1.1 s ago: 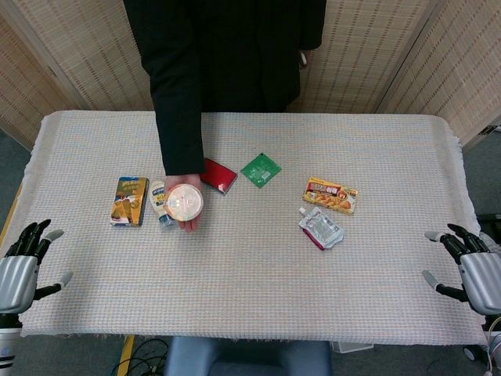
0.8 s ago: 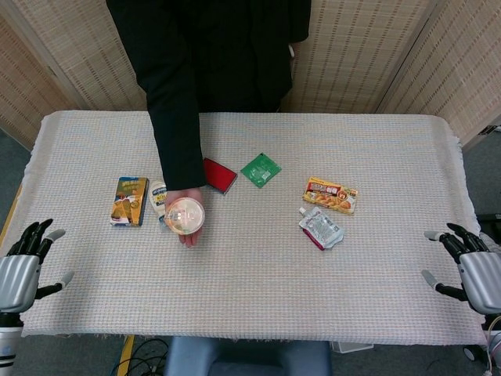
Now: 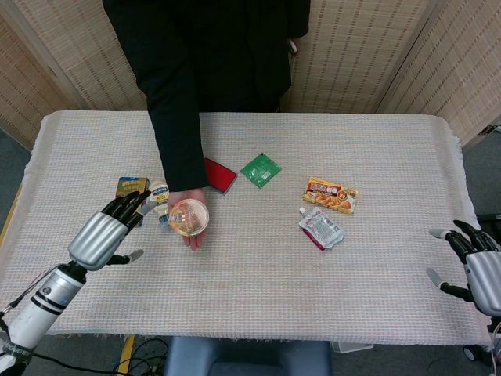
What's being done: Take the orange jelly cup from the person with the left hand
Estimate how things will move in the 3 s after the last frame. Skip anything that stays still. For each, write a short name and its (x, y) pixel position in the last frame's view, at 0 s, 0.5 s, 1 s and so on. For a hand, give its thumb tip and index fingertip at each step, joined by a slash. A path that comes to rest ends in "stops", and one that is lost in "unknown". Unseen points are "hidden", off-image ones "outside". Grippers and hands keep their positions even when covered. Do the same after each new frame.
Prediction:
orange jelly cup: (189, 217) (190, 217) (191, 217) (188, 221) (186, 239) (184, 267) (182, 269)
left robot hand: (142, 251)/(157, 203) (179, 241)/(204, 197) (184, 237)/(207, 195) (183, 239)/(203, 200) (180, 256)/(203, 222) (176, 282)/(202, 253) (174, 284)/(199, 251)
person's hand: (170, 224)/(186, 245) (172, 224)/(188, 244) (174, 224)/(190, 244) (176, 224)/(191, 243) (182, 224)/(198, 242) (186, 222)/(200, 241) (188, 220)/(201, 241)

